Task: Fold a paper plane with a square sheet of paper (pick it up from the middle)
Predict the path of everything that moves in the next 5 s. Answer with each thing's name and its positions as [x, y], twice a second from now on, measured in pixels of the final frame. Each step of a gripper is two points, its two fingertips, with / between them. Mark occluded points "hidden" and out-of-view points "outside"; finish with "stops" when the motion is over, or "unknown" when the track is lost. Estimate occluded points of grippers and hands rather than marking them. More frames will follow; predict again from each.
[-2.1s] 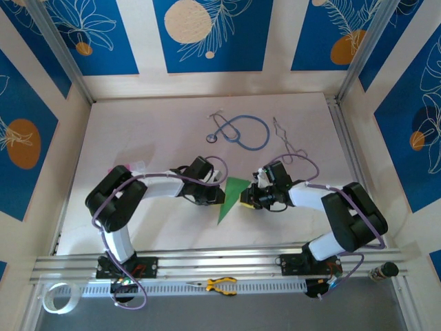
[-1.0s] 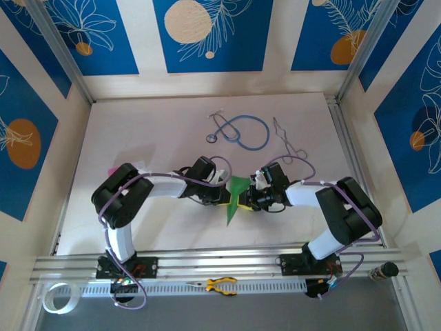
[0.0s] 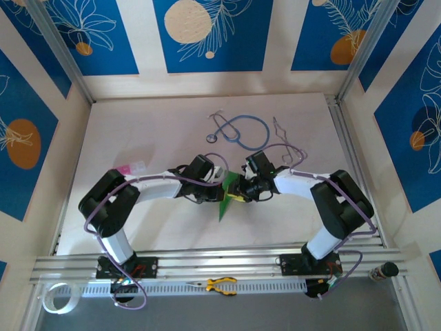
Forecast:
robot's left gripper: [223, 199]/[223, 199] [222, 198]/[226, 198] [220, 190]/[228, 191] [218, 193]/[227, 193] [217, 194]/[226, 194] [219, 197]/[226, 197] [219, 198]/[226, 198] [219, 200]/[224, 200] [222, 199]/[227, 199] stops

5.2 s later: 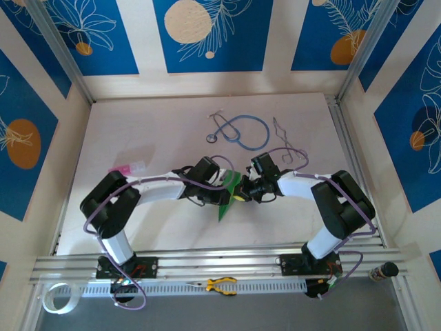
green folded paper: [229, 190] [229, 190] [228, 190] [224, 189] [218, 186] [214, 187] stops
robot's left gripper: [223, 201]/[228, 202] [223, 202]/[227, 203] [225, 201]/[228, 201] [223, 202]/[226, 202] [217, 198]/[218, 198] [209, 196]/[211, 197] [208, 197]/[211, 198] [206, 197]/[213, 198] [208, 196]/[217, 195] [208, 194]/[218, 194] [208, 187]/[220, 187]
robot's right gripper: [234, 195]/[234, 196] [234, 195]/[234, 196] [234, 195]/[234, 196] [233, 195]/[234, 195] [237, 186]/[240, 188] [243, 189]/[247, 192] [243, 189]/[247, 192] [243, 189]/[247, 192] [248, 184]/[251, 186] [250, 184]/[253, 186] [254, 184]/[258, 187]

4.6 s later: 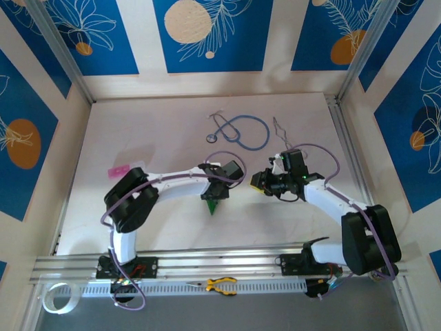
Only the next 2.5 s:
robot's left gripper: [208, 193]/[218, 192] [208, 186]/[220, 186] [187, 168]/[202, 167] [120, 166]/[147, 162] [129, 163]/[153, 163] [127, 158]/[151, 158]
robot's right gripper: [250, 183]/[254, 186] [254, 184]/[258, 187] [260, 176]/[267, 180] [293, 155]/[307, 158] [281, 159]/[294, 159] [280, 153]/[302, 153]

